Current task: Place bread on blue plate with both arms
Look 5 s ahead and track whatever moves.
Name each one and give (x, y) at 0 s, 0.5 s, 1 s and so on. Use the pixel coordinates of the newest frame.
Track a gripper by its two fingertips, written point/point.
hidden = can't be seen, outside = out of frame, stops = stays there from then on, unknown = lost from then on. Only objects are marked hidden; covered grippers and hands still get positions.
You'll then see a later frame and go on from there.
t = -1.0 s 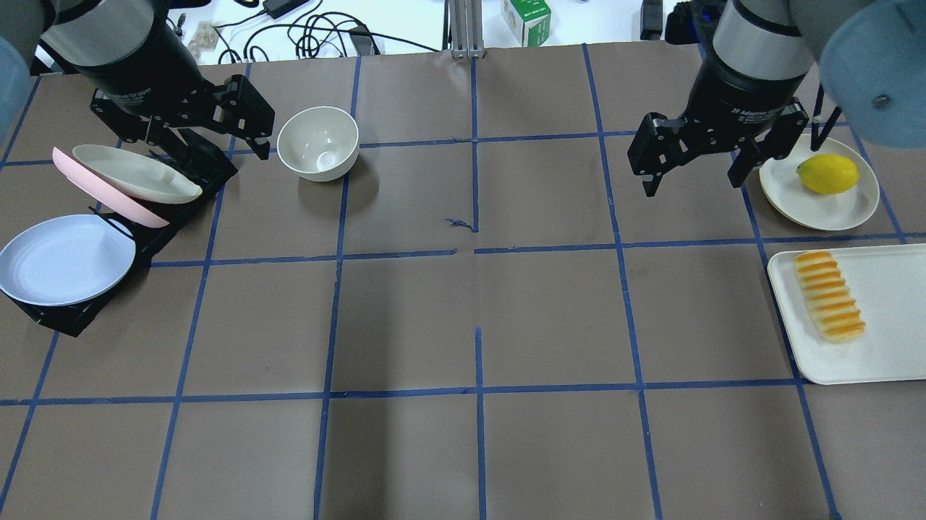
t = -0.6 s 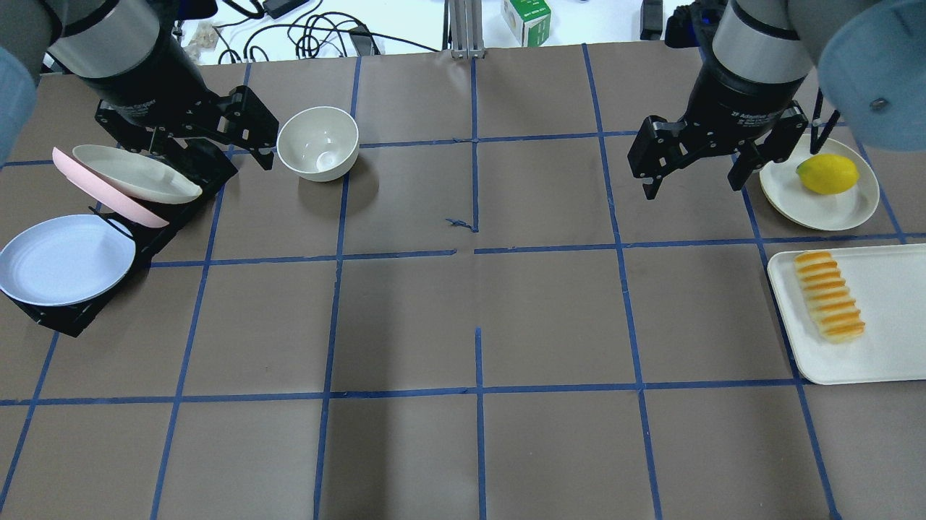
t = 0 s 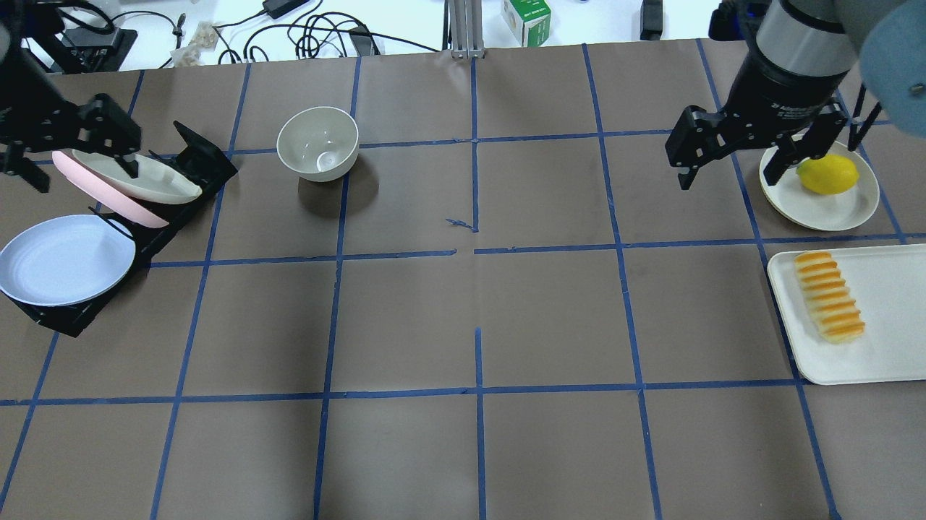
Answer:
blue plate: (67, 260) (67, 260) (67, 260) (67, 260) (67, 260) (67, 260) (58, 268) (40, 284) (27, 299) (172, 280) (316, 262)
ridged golden bread: (829, 295) (829, 295) (829, 295) (829, 295) (829, 295) (828, 295) (835, 285) (850, 264) (863, 242) (785, 225) (706, 209)
robot's left gripper: (56, 186)/(138, 174) outside/(17, 241) outside/(8, 254) outside/(26, 267) outside/(28, 279) outside/(7, 282) (3, 279)/(3, 279) outside outside (86, 279)/(86, 279) (273, 242)/(273, 242)
robot's right gripper: (683, 185)/(761, 181) (784, 200)/(860, 206) (806, 245)/(870, 240) (817, 272)/(874, 267) (806, 283)/(860, 281) (801, 285)/(851, 284) (812, 289)/(831, 289) (836, 278)/(845, 278) (857, 230)/(865, 230) (811, 171)/(818, 171) (689, 168)/(697, 169)

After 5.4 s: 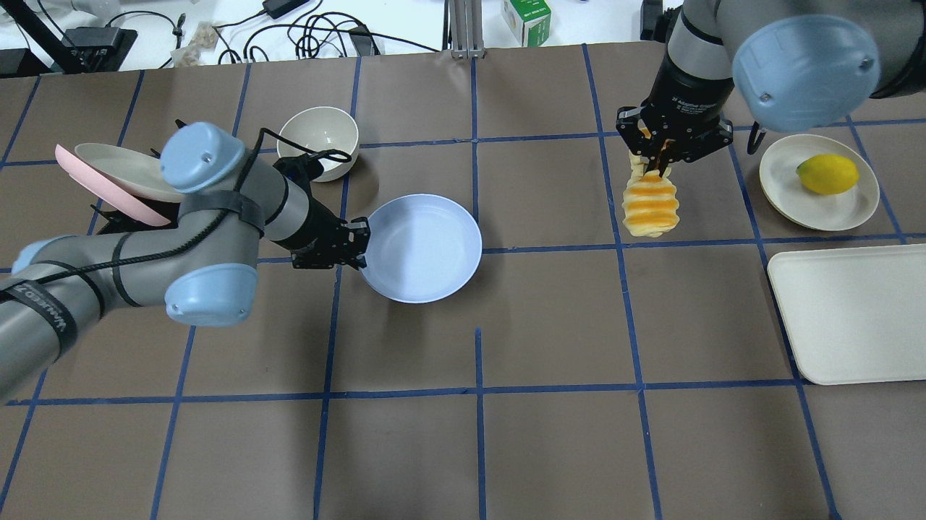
blue plate: (421, 248) (467, 280) stops
ridged golden bread: (650, 196) (604, 211) (554, 228) (514, 244) (481, 267) (464, 288) (462, 283) stops
robot's left gripper: (360, 263)/(360, 263) (415, 297)/(415, 297) (393, 275)/(412, 267) (286, 217)/(342, 204) (214, 178)/(285, 175) (210, 172)/(283, 171) (207, 171)/(280, 171) (197, 168)/(271, 166) stops
robot's right gripper: (648, 173)/(655, 174) (604, 187)/(611, 188) (549, 205)/(556, 206) (500, 225)/(506, 226) (469, 264)/(474, 265) (459, 270)/(473, 273) (443, 254)/(492, 262) (523, 197)/(586, 205) (657, 168)/(734, 174) (681, 169)/(764, 178) (654, 184)/(734, 193)

